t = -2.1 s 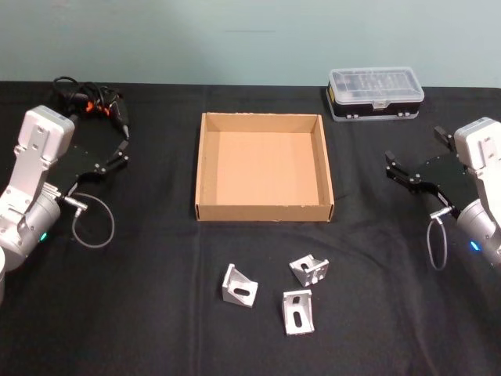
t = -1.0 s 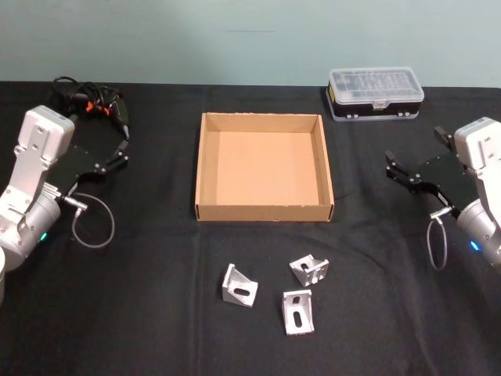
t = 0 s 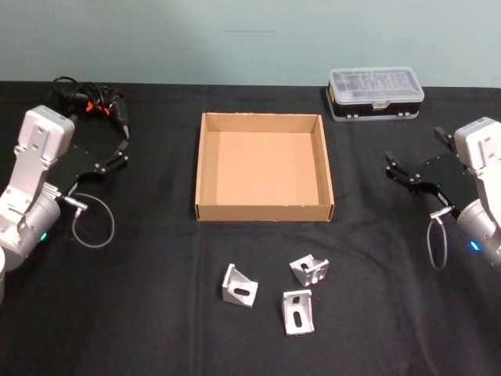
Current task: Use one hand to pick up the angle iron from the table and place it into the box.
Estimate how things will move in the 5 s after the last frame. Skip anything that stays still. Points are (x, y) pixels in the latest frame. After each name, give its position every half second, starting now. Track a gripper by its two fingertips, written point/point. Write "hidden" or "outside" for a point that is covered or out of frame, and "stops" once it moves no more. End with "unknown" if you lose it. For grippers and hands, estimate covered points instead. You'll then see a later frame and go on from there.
robot's right gripper: (390, 157)/(435, 133) (390, 153)/(436, 125) (375, 148)/(412, 105) (343, 207)/(352, 151) (333, 247)/(326, 190) (330, 280)/(314, 225) (330, 303)/(309, 251) (330, 308)/(307, 257) (323, 302)/(306, 262) (317, 287)/(310, 269) (314, 280)/(313, 275)

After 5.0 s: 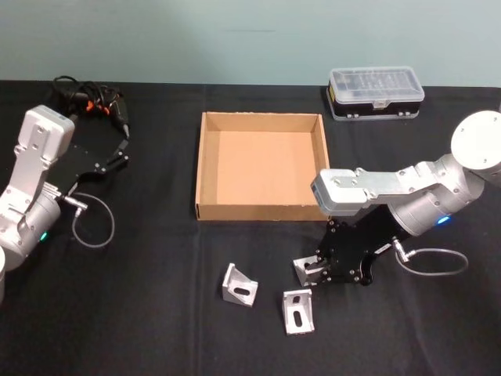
silver angle bracket: (311, 270) (297, 196) (312, 105) (306, 105) (297, 131) (289, 143) (280, 148) stops
robot's right gripper: (314, 280)/(313, 275) (299, 209)/(298, 204) (310, 112)/(312, 108) (300, 107)/(303, 104) (292, 137)/(294, 134) (284, 144)/(288, 139) (276, 150)/(291, 129) (285, 156)/(309, 116) (309, 208)/(323, 159) (304, 293)/(305, 237) (301, 323)/(298, 268)

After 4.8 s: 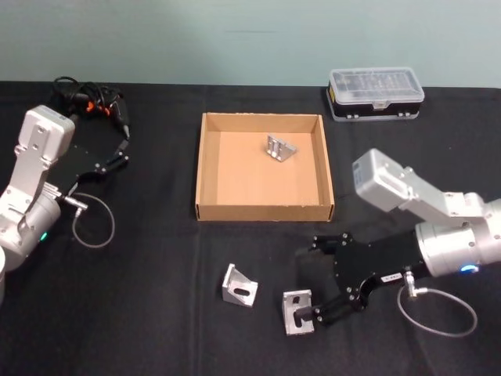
silver angle bracket: (297, 313) (297, 313) (297, 313) (297, 313) (296, 309) (288, 277) (309, 181) (311, 155) (298, 170) (292, 184) (292, 184)
robot's right gripper: (303, 315)/(300, 259) (299, 330)/(295, 276) (293, 327)/(290, 275) (290, 315)/(288, 284) (290, 301)/(290, 294) (286, 271)/(286, 264) (310, 172)/(312, 166) (312, 146)/(314, 141) (299, 161)/(302, 156) (297, 171)/(301, 162) (292, 169)/(306, 143)

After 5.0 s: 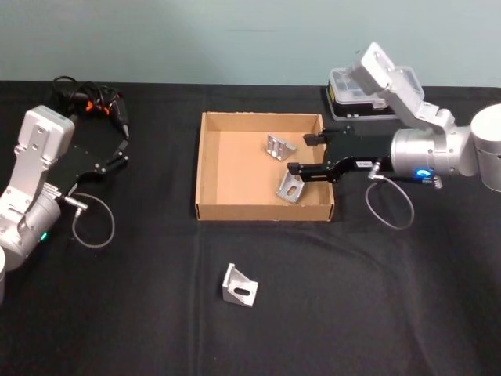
silver angle bracket: (239, 287) (239, 287) (239, 287) (239, 287) (239, 287) (239, 287) (238, 287) (236, 289) (238, 279) (247, 217) (264, 144)
robot's right gripper: (292, 169)/(306, 143) (291, 158)/(315, 118) (268, 195)/(293, 149) (242, 277)/(259, 227) (230, 308)/(246, 259) (222, 310)/(237, 261) (214, 312)/(229, 263) (212, 307)/(221, 276) (214, 302)/(221, 279) (221, 230)/(231, 208) (238, 143)/(251, 124)

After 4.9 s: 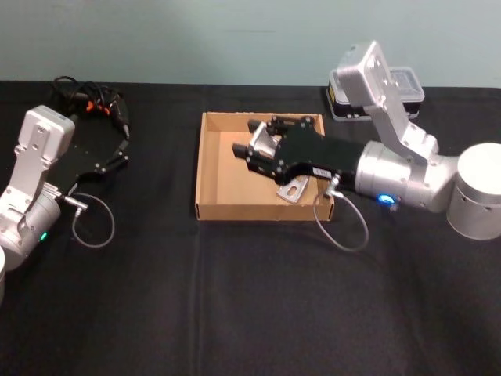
silver angle bracket: (265, 143) (262, 147) (258, 152) (251, 157) (253, 176) stops
robot's right gripper: (238, 149)/(250, 129) (239, 144)/(252, 127) (236, 160)/(249, 145) (231, 164)/(243, 149) (227, 173)/(249, 146) (238, 152)/(269, 120) (325, 105)/(369, 81) (378, 132)/(424, 116) (381, 138)/(426, 123) stops

